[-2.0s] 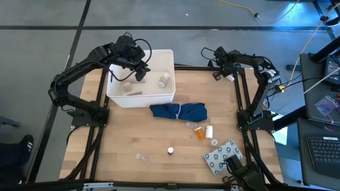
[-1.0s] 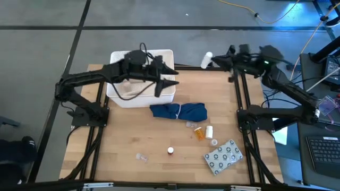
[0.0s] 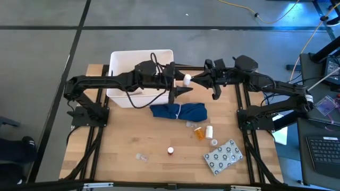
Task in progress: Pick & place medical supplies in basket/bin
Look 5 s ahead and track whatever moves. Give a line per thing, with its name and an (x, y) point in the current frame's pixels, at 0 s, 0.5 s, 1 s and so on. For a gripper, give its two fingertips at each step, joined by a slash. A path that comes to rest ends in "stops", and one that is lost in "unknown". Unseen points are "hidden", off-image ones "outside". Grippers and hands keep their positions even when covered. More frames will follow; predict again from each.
tall white bottle: (186, 80) (186, 79) (181, 80) hidden hidden hidden hidden (134, 80) stops
robot's left gripper: (192, 79)/(193, 88) (190, 77)/(191, 84) (184, 80)/(184, 82) (143, 85)/(143, 87) (130, 93)/(130, 95) (133, 98)/(134, 99) (129, 91)/(130, 92) (126, 91)/(127, 92) (124, 96)/(125, 98) (124, 96)/(125, 99) (132, 82)/(133, 86)

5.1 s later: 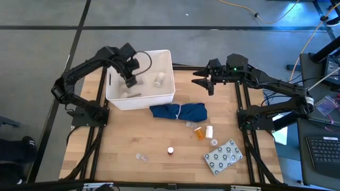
robot's left gripper: (133, 79)/(135, 82) (149, 71)/(150, 75) (165, 94)/(165, 95) (184, 116)/(184, 116) (190, 123)/(190, 123) (190, 124)/(190, 124) (190, 124)/(190, 124) (189, 124)/(189, 124) (170, 127)/(170, 127) (167, 125)/(167, 125) (167, 124)/(167, 124)
robot's right gripper: (191, 80)/(193, 74) (194, 87)/(196, 81) (196, 92)/(197, 85) (197, 98)/(197, 93) (196, 111)/(196, 105) (196, 114)/(195, 107) (197, 121)/(195, 110) (191, 123)/(190, 113) (188, 128)/(188, 118) (187, 131)/(187, 121) (189, 130)/(189, 123)

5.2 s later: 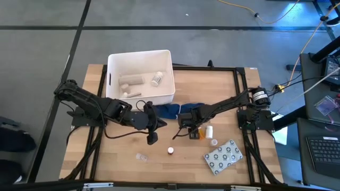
small clear bottle: hidden hidden hidden (184, 110) (185, 117) (185, 119) (185, 120) (185, 121) (185, 121) (185, 121) (182, 107)
robot's left gripper: (167, 124)/(167, 124) (167, 124)/(167, 124) (168, 118)/(168, 118) (172, 115)/(172, 118) (177, 114)/(176, 122) (180, 114)/(179, 123) (184, 114)/(182, 122) (186, 116)/(183, 124) (186, 119)/(184, 125) (186, 119)/(184, 125) (183, 104)/(183, 110)
robot's right gripper: (190, 130)/(190, 123) (190, 129)/(190, 125) (185, 124)/(184, 119) (181, 115)/(180, 109) (183, 123)/(181, 117) (182, 125)/(180, 119) (183, 126)/(181, 121) (184, 126)/(181, 121) (183, 126)/(181, 121) (184, 127)/(181, 120) (192, 113)/(188, 101)

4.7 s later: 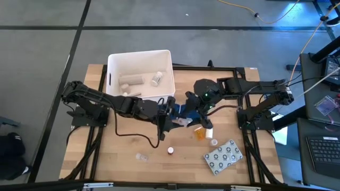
small clear bottle: (185, 121) (182, 106) hidden hidden hidden hidden hidden hidden (164, 91) stops
robot's left gripper: (186, 118)/(184, 125) (174, 89)/(176, 95) (156, 76)/(160, 79) (157, 78)/(160, 81) (161, 85)/(164, 88) (162, 85)/(165, 88) (162, 82)/(166, 85) (171, 80)/(172, 85) (181, 118)/(178, 127) (181, 140)/(177, 148) (177, 147)/(173, 155)
robot's right gripper: (187, 126)/(182, 116) (199, 105)/(197, 92) (207, 106)/(206, 93) (205, 107)/(205, 95) (206, 107)/(205, 95) (206, 107)/(205, 95) (207, 107)/(206, 96) (203, 110)/(202, 98) (199, 113)/(198, 102) stops

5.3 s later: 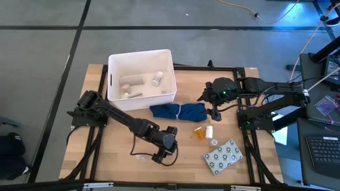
red bottle with white cap: hidden hidden hidden hidden (171, 148) (181, 92) hidden hidden hidden hidden (156, 92)
robot's left gripper: (175, 147)/(172, 154) (173, 146)/(170, 153) (173, 147)/(169, 154) (173, 148)/(170, 154) (175, 146)/(173, 150) (176, 88)/(178, 94) (151, 66)/(155, 69) (157, 72)/(161, 76) (160, 77)/(163, 79) (158, 84)/(161, 87) (156, 86)/(159, 89)

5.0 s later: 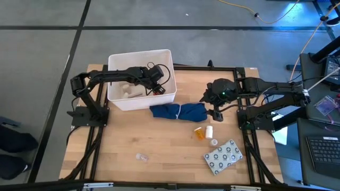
orange pill bottle: (200, 133) (200, 133) (200, 133) (200, 133) (200, 133) (200, 133) (201, 133) (199, 132) (196, 131) (192, 129) (191, 129)
robot's left gripper: (156, 86)/(159, 89) (156, 82)/(161, 86) (160, 89)/(161, 93) (161, 109)/(160, 114) (160, 112)/(160, 117) (156, 123)/(155, 128) (156, 124)/(156, 129) (157, 118)/(158, 123) (156, 115)/(157, 121) (171, 108)/(171, 117) (179, 109)/(180, 119)
robot's right gripper: (201, 114)/(200, 102) (201, 114)/(199, 102) (199, 114)/(201, 104) (199, 127)/(203, 119) (199, 134)/(204, 126) (198, 137)/(202, 128) (197, 136)/(199, 130) (192, 134)/(192, 127) (181, 125)/(179, 118) (187, 127)/(183, 120) (190, 131)/(185, 124)

